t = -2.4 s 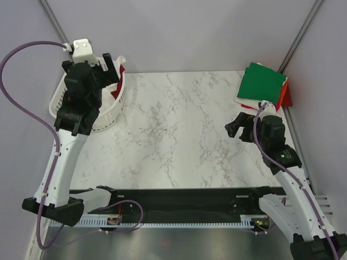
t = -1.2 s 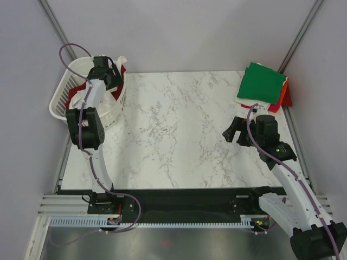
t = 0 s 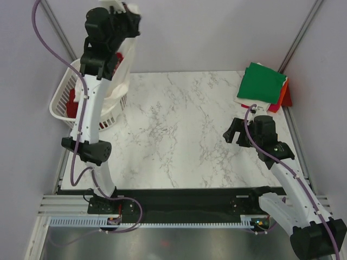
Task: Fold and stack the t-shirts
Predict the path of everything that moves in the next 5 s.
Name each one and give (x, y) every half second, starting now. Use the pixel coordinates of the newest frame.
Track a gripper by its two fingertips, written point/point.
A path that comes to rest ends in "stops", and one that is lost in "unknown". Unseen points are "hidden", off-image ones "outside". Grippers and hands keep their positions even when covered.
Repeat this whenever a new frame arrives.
white t-shirt with red print: (114, 73) (155, 100) (182, 138) (182, 138) (182, 138) (174, 135) (152, 126) (155, 134) (156, 135) (157, 136) (166, 130)
robot's left gripper: (138, 15)/(138, 15) (155, 54)/(173, 56) (141, 124)/(158, 123) (139, 131)/(155, 129) (146, 122)/(146, 122) (145, 95)/(145, 95) (144, 96)/(144, 96) (135, 133)/(135, 133) (132, 137)/(132, 137) (131, 138)/(131, 138) (126, 103)/(126, 103)
robot's right gripper: (224, 135)/(240, 137) (244, 122)/(263, 129) (227, 130)/(244, 135) (217, 142)/(233, 145) (213, 147)/(228, 149) (213, 145)/(228, 148) (215, 142)/(230, 144) (190, 164)/(204, 163) (177, 155)/(187, 154) (180, 155)/(180, 155) (210, 100)/(210, 100)

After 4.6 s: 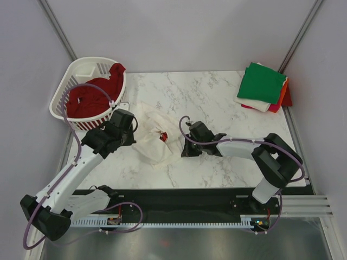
white t-shirt with red print: (157, 136) (168, 129) (181, 124) (199, 125) (196, 144) (186, 129) (185, 127) (185, 127) (185, 127) (192, 127) (196, 129)
robot's left gripper: (130, 137)/(130, 137) (125, 95)/(125, 95) (120, 88)/(120, 88) (75, 99)/(75, 99) (116, 58)/(116, 58) (125, 82)/(140, 77) (116, 83)/(135, 77) (134, 118)/(150, 115) (140, 129)/(154, 126) (140, 138)/(153, 135) (143, 146)/(157, 143)
robot's right gripper: (183, 155)/(183, 155) (222, 91)/(222, 91) (271, 82)/(271, 82) outside (317, 21)/(317, 21) (226, 46)/(244, 48) (222, 50)/(240, 52) (215, 121)/(230, 125) (207, 148)/(219, 153) (232, 143)/(238, 154) (254, 132)/(265, 145)

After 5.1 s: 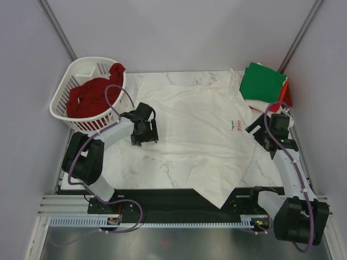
white t-shirt with red print: (196, 129) (196, 131) (196, 134) (195, 136) (196, 134) (196, 131) (196, 131) (196, 131) (195, 131) (193, 132) (191, 133)
robot's left gripper: (142, 145)/(156, 142) (141, 146)/(154, 143) (145, 169)/(159, 165) (145, 138)/(158, 134) (154, 107)/(167, 103) (132, 119)/(147, 114) (124, 143)/(135, 138) (133, 131)/(135, 130) (130, 129)/(130, 129) (114, 146)/(129, 139) (121, 145)/(135, 139)
robot's right gripper: (247, 128)/(259, 141) (221, 130)/(235, 138) (223, 130)/(239, 137) (226, 129)/(242, 136) (222, 130)/(239, 135) (218, 129)/(235, 134) (219, 132)/(235, 135) (218, 134)/(235, 137) (219, 133)/(235, 136) (219, 133)/(236, 136) (217, 137)/(233, 140)

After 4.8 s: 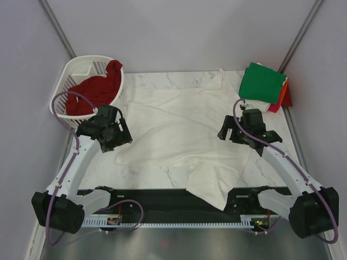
robot's left gripper: (114, 148)/(130, 141) (131, 152)/(142, 146) (133, 156)/(143, 150) (137, 165)/(149, 158) (122, 141)/(139, 137) (116, 143)/(133, 140) (113, 143)/(130, 139) (113, 143)/(130, 139) (111, 143)/(128, 139) (111, 143)/(129, 139) (132, 161)/(147, 154)
robot's right gripper: (218, 135)/(235, 138) (210, 147)/(224, 152) (214, 153)/(227, 161) (226, 151)/(240, 162) (214, 82)/(227, 90) (217, 80)/(226, 87) (214, 82)/(221, 88) (214, 82)/(214, 82) (190, 66)/(195, 73) (211, 43)/(214, 51) (221, 92)/(232, 98)

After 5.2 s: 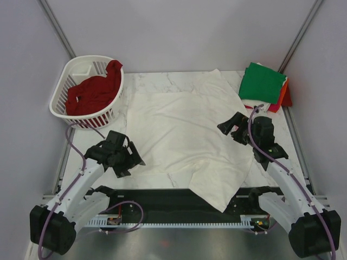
white t-shirt with red print: (191, 135) (191, 135) (191, 135) (191, 135) (191, 135) (191, 135) (191, 135) (191, 134) (190, 129) (189, 124) (189, 120)
robot's left gripper: (130, 173)/(144, 164) (122, 178)/(133, 166) (124, 174)/(126, 172) (128, 166)/(128, 166) (130, 163)/(130, 163) (131, 164)/(131, 164) (131, 164)/(131, 164) (132, 162)/(132, 162) (130, 161)/(130, 161) (131, 146)/(131, 146) (127, 133)/(127, 133)
robot's right gripper: (218, 125)/(231, 132) (217, 134)/(230, 139) (216, 136)/(229, 141) (220, 151)/(235, 160) (205, 191)/(224, 191) (212, 205)/(224, 204) (218, 206)/(218, 206) (217, 194)/(217, 194) (220, 177)/(220, 177) (224, 129)/(224, 129) (230, 118)/(230, 118)

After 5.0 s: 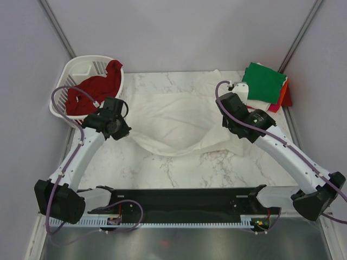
robot's left gripper: (127, 133)/(127, 133) (128, 128)/(128, 128) (124, 129)/(124, 129) (124, 125)/(127, 123) (117, 124)/(127, 117) (119, 149)/(133, 140) (120, 147)/(133, 139) (128, 139)/(128, 139) stops
robot's right gripper: (230, 118)/(230, 118) (233, 111)/(233, 111) (230, 98)/(230, 98) (218, 91)/(235, 90) (228, 98)/(247, 100) (225, 139)/(241, 145) (230, 136)/(246, 143) (241, 140)/(241, 140) (234, 136)/(246, 142) (231, 136)/(240, 141) (231, 138)/(237, 141)

